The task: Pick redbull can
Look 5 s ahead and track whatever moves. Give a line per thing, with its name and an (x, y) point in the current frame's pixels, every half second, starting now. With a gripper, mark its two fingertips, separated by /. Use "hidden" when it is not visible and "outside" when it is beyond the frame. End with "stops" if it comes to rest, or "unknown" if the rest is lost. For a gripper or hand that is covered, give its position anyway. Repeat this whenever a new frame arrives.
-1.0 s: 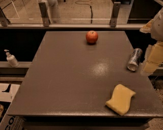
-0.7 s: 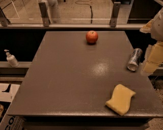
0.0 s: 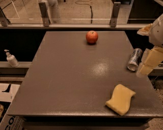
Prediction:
robot gripper: (138, 33)/(138, 76) (137, 36)/(138, 76) (136, 39)/(139, 77) (136, 40)/(139, 77) (134, 40)/(138, 76) (135, 38)/(138, 74) (137, 38)/(140, 74) (137, 40)/(140, 76) (136, 41)/(139, 76) (135, 39)/(139, 74) (134, 39)/(138, 72)

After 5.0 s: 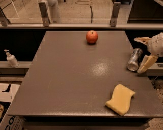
silver Red Bull can: (135, 59) (135, 59) (134, 59) (134, 57) (133, 57) (133, 57) (133, 55) (132, 52) (130, 48) (125, 46) (117, 45)
robot gripper: (134, 39)/(138, 72) (133, 41)/(137, 72) (131, 44)/(134, 71) (129, 48)/(131, 67) (127, 51)/(129, 66) (127, 52)/(129, 65) (126, 52)/(128, 64) (125, 49)/(127, 62) (123, 45)/(125, 58) (118, 42)/(120, 56) (110, 40)/(112, 55)

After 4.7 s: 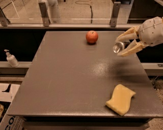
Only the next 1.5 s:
silver Red Bull can: (123, 45) (114, 45) (105, 43) (98, 42)
robot gripper: (116, 41)/(118, 55) (107, 40)/(109, 54) (97, 38)/(100, 53) (90, 37)/(93, 52)

